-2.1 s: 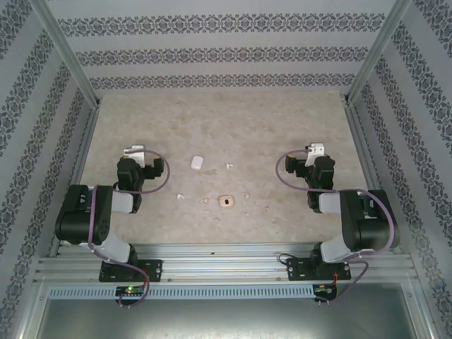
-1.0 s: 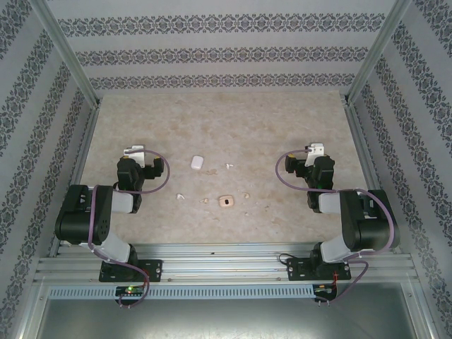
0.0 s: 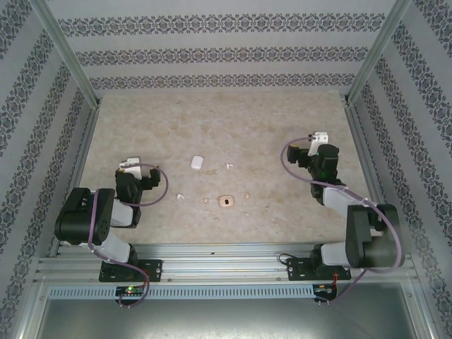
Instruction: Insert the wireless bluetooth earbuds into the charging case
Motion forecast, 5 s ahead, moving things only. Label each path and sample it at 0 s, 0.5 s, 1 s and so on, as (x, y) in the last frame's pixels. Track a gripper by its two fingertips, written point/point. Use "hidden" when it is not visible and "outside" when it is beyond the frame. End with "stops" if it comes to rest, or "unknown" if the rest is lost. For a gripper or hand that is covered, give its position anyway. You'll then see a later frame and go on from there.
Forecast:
pink charging case: (226, 201) (226, 201) (226, 201) hidden hidden hidden hidden hidden (236, 169) (241, 166) (238, 163)
robot's left gripper: (128, 167)/(152, 165) (114, 149)/(140, 144) (148, 169)/(169, 166) (167, 185)/(188, 183) (166, 185)/(187, 182) (173, 186)/(191, 184) (177, 187)/(194, 185) (194, 176)/(206, 178) (221, 167)/(228, 174) (230, 165)/(236, 173) (236, 162)/(241, 167)
robot's right gripper: (293, 146)/(318, 146) (259, 152)/(284, 147) (224, 194)/(245, 188) (218, 205)/(238, 201) (213, 203)/(233, 199) (218, 205)/(236, 202) (221, 202)/(234, 201) (225, 176)/(237, 178) (230, 164)/(241, 168) (235, 161)/(246, 167) (233, 159)/(242, 165)

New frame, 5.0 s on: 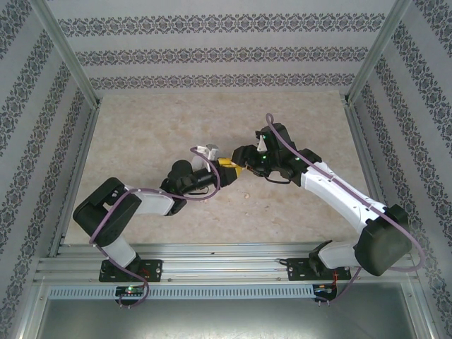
pink charging case: (238, 163) (238, 163) hidden (237, 153) (237, 155) (237, 158) (236, 162) (228, 170) (224, 173) stops
robot's left gripper: (236, 162)/(241, 167) (237, 162)/(240, 164) (238, 160)/(240, 162) (236, 155)/(237, 157) (236, 157)/(237, 159) (237, 158)/(238, 159) (230, 158)/(231, 162) (217, 162)/(218, 169) (219, 168)/(219, 173) stops
robot's right gripper: (233, 159)/(242, 165) (232, 158)/(242, 165) (230, 157)/(243, 165) (245, 147)/(257, 152) (242, 152)/(248, 152) (238, 155)/(241, 155) (237, 158)/(238, 157) (231, 170)/(232, 167) (226, 175)/(227, 172) (223, 175)/(224, 172) (222, 173)/(223, 171)

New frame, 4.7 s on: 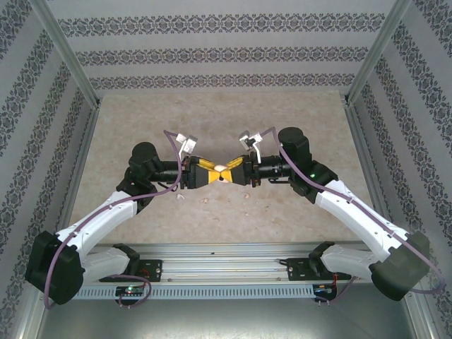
pink charging case: (221, 173) (220, 173) (220, 173) (221, 173) (222, 172) (217, 172) (207, 173) (194, 176) (188, 179) stops
robot's left gripper: (219, 170)/(219, 175) (220, 172)/(220, 176) (219, 173)/(219, 175) (219, 174)/(219, 176) (218, 174)/(218, 177) (216, 172)/(216, 175) (205, 174)/(206, 179) (190, 179)/(193, 184) (185, 183)/(188, 187) stops
robot's right gripper: (223, 174)/(224, 171) (222, 174)/(223, 171) (222, 173)/(223, 171) (221, 172)/(223, 168) (223, 164)/(226, 161) (223, 166)/(228, 163) (215, 170)/(222, 168) (226, 167)/(237, 169) (203, 198)/(213, 198) stops

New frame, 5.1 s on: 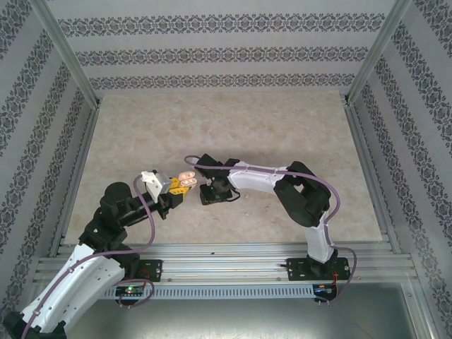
robot's right gripper: (206, 202)/(213, 200) (215, 200)/(222, 198) (225, 187)/(233, 185) (218, 195)/(230, 196) (216, 195)/(228, 196) (210, 190)/(221, 190) (210, 196)/(220, 192) (213, 196)/(221, 192) (213, 197)/(220, 193) (215, 196)/(220, 193) (230, 183)/(234, 183)

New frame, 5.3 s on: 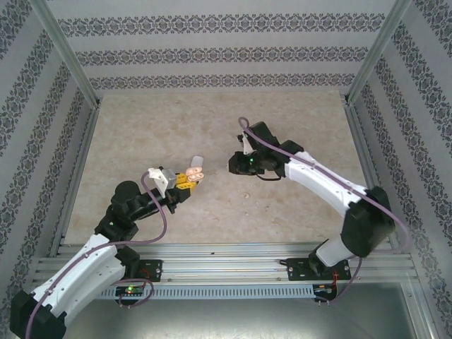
pink charging case: (194, 175) (197, 157) (196, 150) (195, 145) (196, 144) (196, 145) (197, 145) stops
robot's left gripper: (191, 179)/(194, 182) (194, 161)/(197, 165) (194, 152)/(197, 155) (193, 148)/(197, 152) (195, 148)/(198, 151) (196, 149)/(199, 152) stops
robot's right gripper: (230, 168)/(235, 169) (232, 157)/(236, 159) (213, 149)/(216, 152) (201, 144)/(204, 148) (198, 140)/(201, 144) (192, 139)/(195, 142) (192, 141)/(196, 145) (193, 141)/(196, 145) (192, 141)/(196, 144) (192, 141)/(196, 145) (196, 143)/(201, 147)

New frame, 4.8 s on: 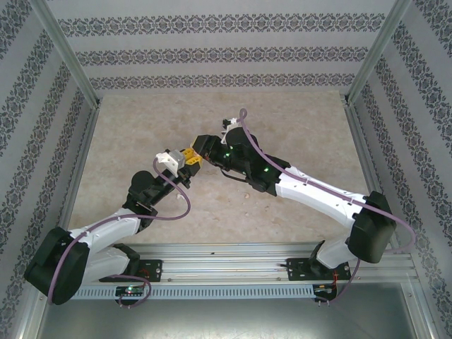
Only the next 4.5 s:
pink charging case: (198, 148) (198, 149) (197, 148) (201, 153) (203, 155) (203, 156) (204, 157) stops
robot's left gripper: (197, 151)/(200, 154) (197, 152)/(201, 155) (195, 151)/(199, 154) (200, 157)/(203, 160) (203, 162)/(206, 165) stops
robot's right gripper: (194, 142)/(199, 146) (199, 144)/(205, 148) (200, 143)/(210, 144) (207, 163)/(216, 155) (200, 176)/(206, 166) (200, 174)/(205, 166) (202, 172)/(207, 165) (203, 171)/(206, 164) (203, 170)/(206, 165) (204, 164)/(208, 159)

